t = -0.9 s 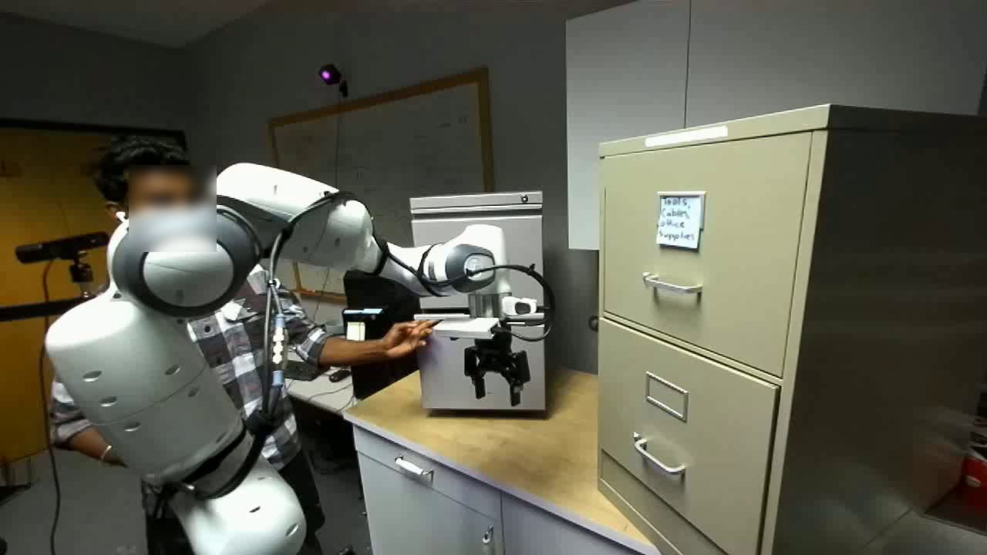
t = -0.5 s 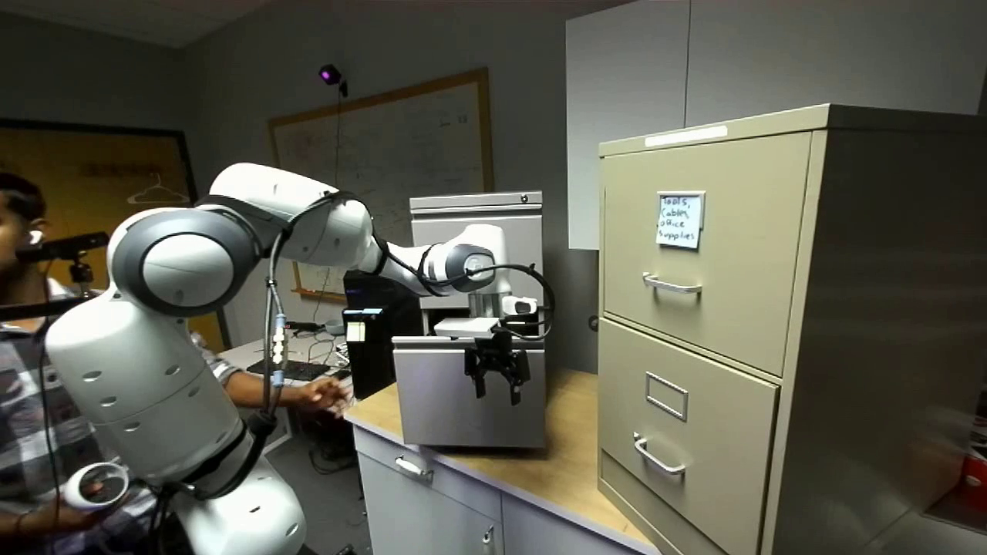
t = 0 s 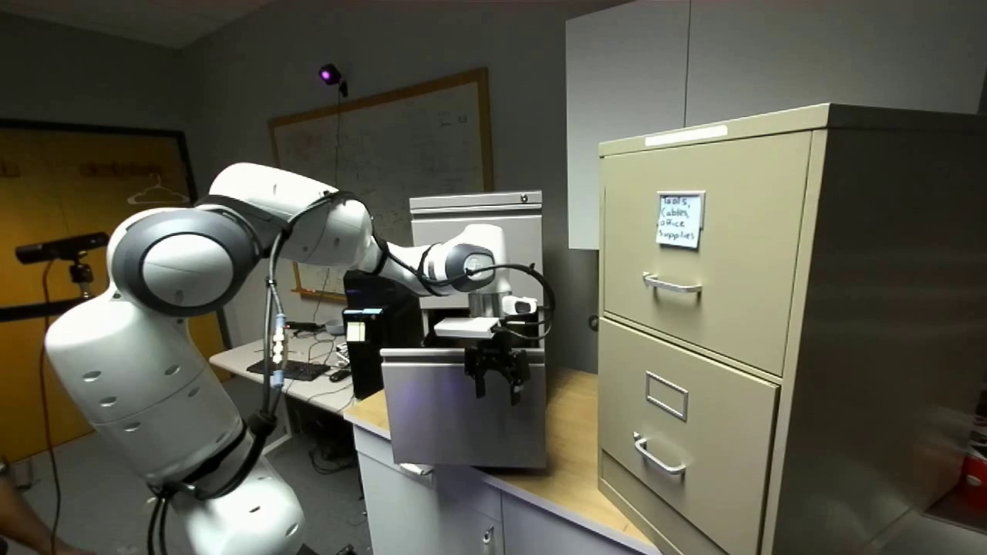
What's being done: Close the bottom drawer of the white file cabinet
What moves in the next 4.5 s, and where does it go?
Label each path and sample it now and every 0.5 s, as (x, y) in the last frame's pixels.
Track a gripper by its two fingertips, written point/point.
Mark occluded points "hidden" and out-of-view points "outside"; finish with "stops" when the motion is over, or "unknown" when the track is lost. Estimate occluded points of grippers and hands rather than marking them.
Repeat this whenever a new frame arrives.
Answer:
white file cabinet bottom drawer: (466, 407) (464, 408) (464, 409) (464, 409) (464, 409) (464, 409) (464, 409) (464, 409) (467, 400) (471, 388)
black robot gripper: (480, 396)/(515, 404) (480, 396)/(515, 404) (480, 396)/(515, 404) (480, 396)/(515, 404) (480, 396)/(515, 404) (483, 395)/(517, 403) (493, 398)/(517, 407) (501, 386)/(516, 389) (502, 368)/(515, 369) (502, 350)/(515, 352)

